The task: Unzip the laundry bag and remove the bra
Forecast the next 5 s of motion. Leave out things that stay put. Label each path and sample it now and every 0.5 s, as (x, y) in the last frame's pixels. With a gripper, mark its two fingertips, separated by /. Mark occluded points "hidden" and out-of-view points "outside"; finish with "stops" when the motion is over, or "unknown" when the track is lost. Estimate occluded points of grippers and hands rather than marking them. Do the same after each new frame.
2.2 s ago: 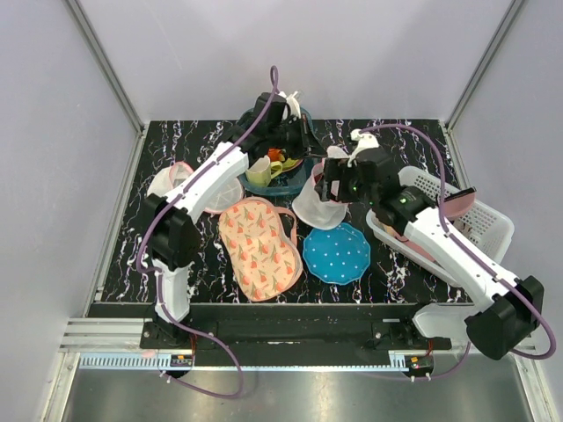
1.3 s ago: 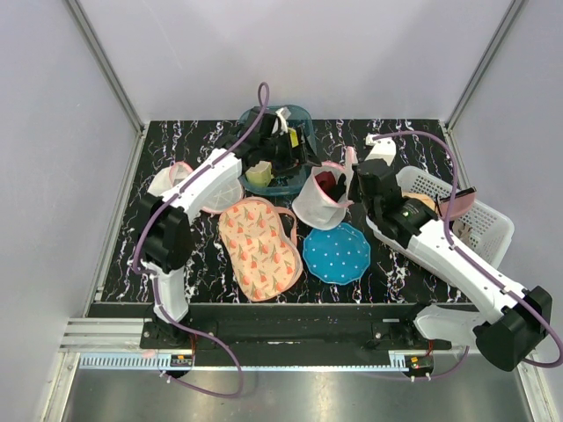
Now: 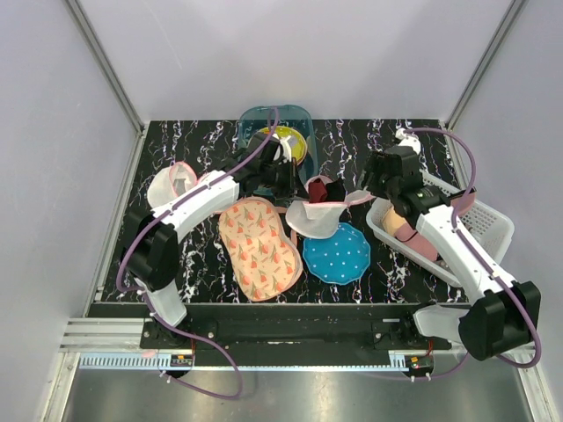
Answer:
white mesh laundry bag with pink trim: (321, 207) (318, 208) (335, 205) (350, 209) (342, 206) (313, 206) (311, 214) (309, 214) (309, 216) (311, 218) (315, 207)
black bra: (334, 191) (333, 190) (335, 172) (348, 165) (412, 172) (416, 212) (409, 218) (402, 217) (407, 212) stops
robot's left gripper: (309, 198)/(309, 198) (310, 199)/(310, 199) (311, 195)/(311, 195) (314, 193)/(314, 193) (306, 186)/(306, 186) (298, 158)/(298, 158) (299, 170)/(299, 170) (302, 169)/(302, 169) (303, 171)/(303, 171) stops
robot's right gripper: (358, 178)/(381, 185) (337, 193)/(345, 195) (341, 161)/(341, 161) (346, 151)/(346, 151) (428, 154)/(428, 154) (427, 188)/(427, 188) (400, 188)/(425, 200) (354, 190)/(375, 196) (321, 207)/(339, 217) (310, 209)/(321, 215) (315, 183)/(315, 183)

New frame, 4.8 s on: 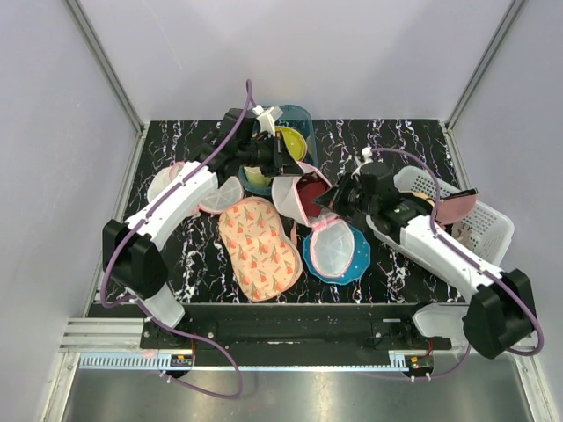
white mesh laundry bag with pink trim: (314, 217) (316, 187) (310, 199) (290, 188) (283, 184) (284, 185) (285, 187) (285, 190) (284, 191) (297, 180) (334, 168)
dark red bra: (311, 196) (313, 171) (403, 168) (430, 176) (433, 203) (435, 218) (438, 224) stops
robot's left gripper: (303, 172)/(303, 172) (298, 176)/(298, 176) (296, 178)/(296, 178) (290, 162)/(290, 162) (286, 156)/(286, 156) (288, 159)/(288, 159) (288, 160)/(288, 160) (286, 165)/(286, 165) (285, 166)/(285, 166) (292, 145)/(292, 145) (342, 117)/(349, 112)
robot's right gripper: (315, 201)/(315, 201) (327, 167)/(327, 167) (414, 155)/(414, 155) (445, 167)/(445, 167) (456, 211)/(456, 211) (440, 213)/(461, 233) (461, 229)/(471, 241) (442, 238)/(453, 255) (441, 204)/(455, 225) (430, 190)/(447, 213) (427, 189)/(444, 212)

